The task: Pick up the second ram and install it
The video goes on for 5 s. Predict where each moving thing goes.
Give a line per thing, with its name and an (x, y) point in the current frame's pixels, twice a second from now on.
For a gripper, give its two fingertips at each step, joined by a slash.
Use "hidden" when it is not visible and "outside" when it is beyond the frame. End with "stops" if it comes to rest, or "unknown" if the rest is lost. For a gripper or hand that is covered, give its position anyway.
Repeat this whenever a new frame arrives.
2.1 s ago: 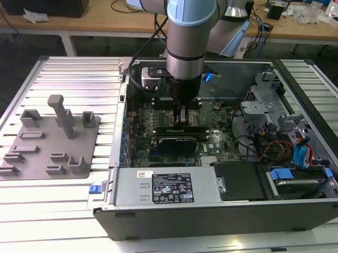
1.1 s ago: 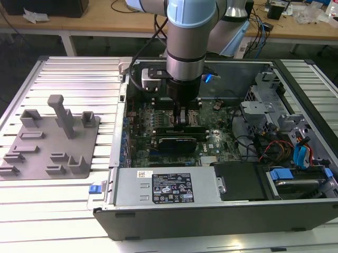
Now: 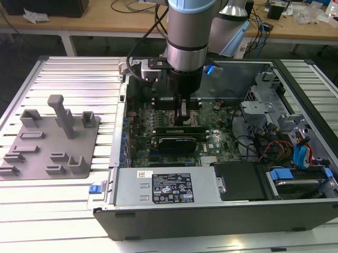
gripper: (173, 133)/(174, 135) (175, 132)/(176, 134) (179, 132)/(180, 134) (179, 132)/(179, 132) (179, 132)/(179, 132) (179, 132)/(179, 132) (180, 131)/(180, 131) (184, 131)/(184, 131) (189, 131)/(189, 131) (195, 131)/(195, 131) (198, 132)/(198, 132)

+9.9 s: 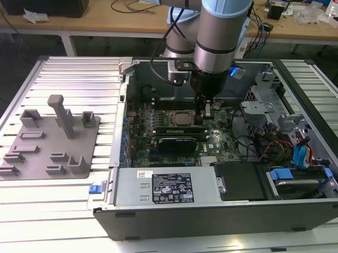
gripper: (192, 134)/(192, 134) (182, 134)/(182, 134) (173, 134)/(173, 134) (168, 135)/(168, 135) (166, 136)/(166, 136) (166, 137)/(166, 137) (166, 138)/(166, 138) (166, 138)/(166, 138) (166, 133)/(166, 133) (168, 132)/(168, 132) (176, 132)/(176, 132)

